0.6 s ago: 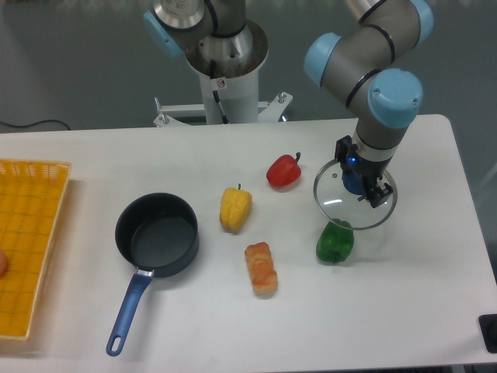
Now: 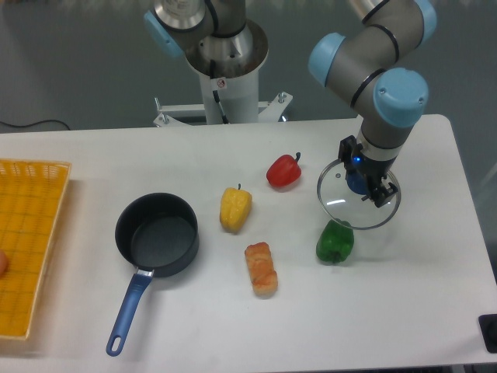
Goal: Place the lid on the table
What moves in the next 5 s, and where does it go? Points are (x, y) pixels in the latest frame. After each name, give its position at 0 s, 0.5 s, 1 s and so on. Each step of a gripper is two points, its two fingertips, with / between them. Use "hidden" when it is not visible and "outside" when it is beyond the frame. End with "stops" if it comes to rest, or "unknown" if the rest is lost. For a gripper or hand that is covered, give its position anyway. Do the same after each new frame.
glass lid with blue knob: (359, 194) (372, 197) (386, 200) (401, 206) (401, 210) (401, 214) stops
gripper: (366, 199)/(350, 179) (375, 199)/(359, 178) (390, 205)/(375, 184) (409, 212)/(394, 192) (409, 214)/(395, 195) (408, 219)/(394, 199) (408, 220)/(394, 200) (408, 221)/(394, 201) (413, 225)/(391, 194) (419, 219)/(395, 188) (409, 213)/(386, 180)

